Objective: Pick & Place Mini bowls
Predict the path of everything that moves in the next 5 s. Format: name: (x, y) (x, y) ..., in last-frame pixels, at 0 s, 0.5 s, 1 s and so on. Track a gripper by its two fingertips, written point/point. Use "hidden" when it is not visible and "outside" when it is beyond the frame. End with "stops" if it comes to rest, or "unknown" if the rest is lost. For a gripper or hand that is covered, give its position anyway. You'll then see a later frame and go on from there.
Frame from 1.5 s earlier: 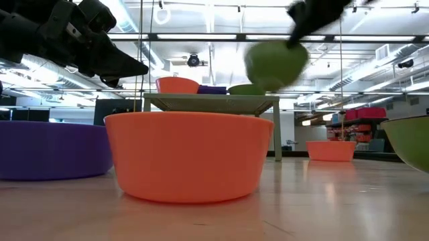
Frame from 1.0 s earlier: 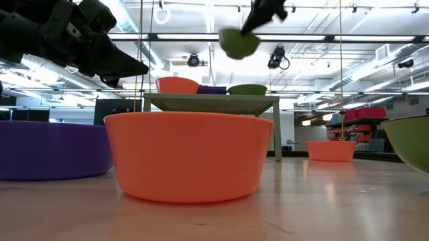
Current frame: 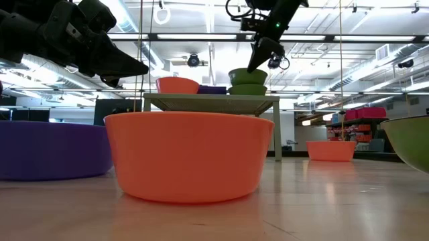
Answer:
green bowl: (247, 78) (247, 81) (246, 84) stops

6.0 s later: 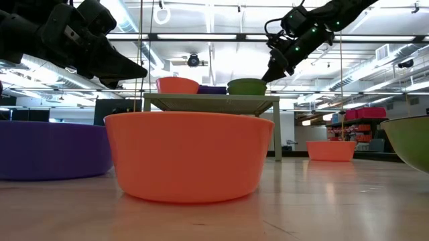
orange bowl: (189, 156) (189, 156) (189, 156) (189, 156) (189, 156) (185, 156) (181, 155) (182, 155) (184, 155) (194, 45) (193, 34)
robot's left gripper: (147, 72)/(146, 72) (147, 72)/(146, 72) (146, 69)/(146, 68) (175, 49)/(174, 48) (160, 51)/(115, 31) (141, 159)/(100, 170) (142, 154)/(128, 158) (151, 131)/(133, 133) (147, 133)/(142, 134) (182, 15)/(182, 15) (194, 23)/(194, 22)
robot's right gripper: (259, 83)/(259, 83) (257, 65)/(257, 65) (259, 29)/(259, 29) (264, 55)/(264, 55) (275, 86)/(275, 86) (280, 84)/(280, 85) (283, 83)/(283, 84) stops

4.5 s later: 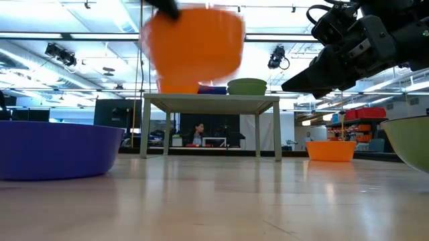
orange bowl: (194, 45) (193, 34) (178, 64) (179, 71) (179, 78) (179, 84) stops
purple bowl: (47, 150) (47, 150) (47, 150) (47, 150) (47, 150) (47, 150) (47, 150) (47, 150) (47, 150) (50, 150) (58, 150)
robot's left gripper: (182, 15)/(182, 15) (194, 23)/(194, 22) (182, 54)/(182, 54) (185, 68)/(185, 68) (185, 68)/(185, 68) (185, 75)/(187, 74) (166, 47)/(164, 42) (54, 55)/(19, 37) (17, 116)/outside (54, 125)/(25, 123) (52, 136)/(24, 135)
robot's right gripper: (284, 87)/(284, 87) (284, 86)/(284, 87) (284, 90)/(283, 90) (283, 91)/(283, 92) (283, 92)/(283, 92) (284, 93)/(284, 93) (282, 94)/(282, 94) (280, 97)/(279, 97) (274, 89)/(274, 89) (278, 98)/(278, 99) (281, 98)/(281, 98)

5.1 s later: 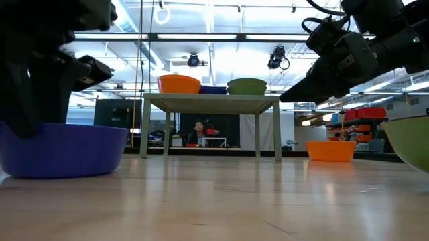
purple bowl: (60, 150) (81, 144) (157, 83) (228, 15) (220, 42) (211, 70) (207, 87) stops
robot's left gripper: (57, 138)/(30, 137) (62, 143)/(50, 143) (141, 40)/(140, 40) (227, 12)/(227, 12) (209, 62)/(209, 62) (210, 80)/(210, 80) (207, 82)/(207, 83) (212, 61)/(213, 60) (211, 57)/(211, 55) (201, 52)/(200, 51) (197, 76)/(197, 76)
robot's right gripper: (281, 98)/(281, 98) (281, 98)/(281, 98) (281, 98)/(281, 98) (281, 97)/(280, 97) (279, 97)/(279, 97) (277, 98)/(277, 98) (277, 98)/(277, 98) (277, 98)/(277, 99) (282, 94)/(282, 94) (306, 45)/(298, 51) outside

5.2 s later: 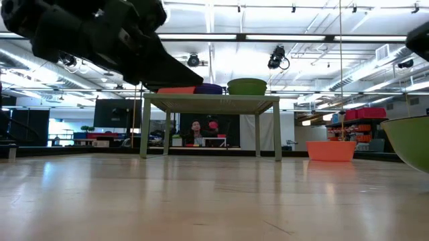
green bowl: (428, 147) (428, 148) (404, 126) (307, 62) (249, 44) (247, 66) (248, 75) (248, 77) (247, 79) stops
robot's left gripper: (202, 81)/(201, 81) (203, 91)/(203, 90) (200, 93)/(200, 92) (191, 85)/(191, 85) (186, 82)/(185, 81) (194, 89)/(194, 89) (195, 93)/(195, 93) stops
robot's right gripper: outside outside outside (310, 30)/(310, 30) (250, 27)/(250, 27) (246, 66)/(246, 66) (250, 71)/(250, 71) (250, 73)/(249, 73) (248, 75)/(248, 75) stops

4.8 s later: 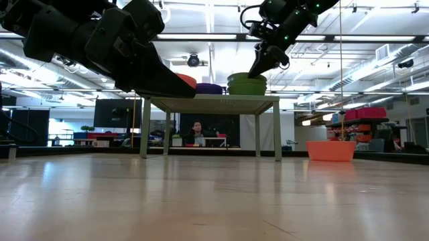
robot's left gripper: (195, 94)/(194, 94) (194, 94)/(194, 94) (194, 94)/(194, 94) (193, 97)/(193, 96) (193, 97)/(193, 97) (192, 97)/(192, 97) (194, 98)/(194, 97) (197, 99)/(196, 99) (197, 99)/(197, 99) (196, 99)/(196, 99) (204, 75)/(203, 75)
robot's right gripper: (248, 78)/(248, 77) (250, 69)/(248, 68) (241, 64)/(241, 64) (238, 72)/(238, 72) (240, 64)/(240, 64) (280, 56)/(280, 56) outside outside outside outside outside

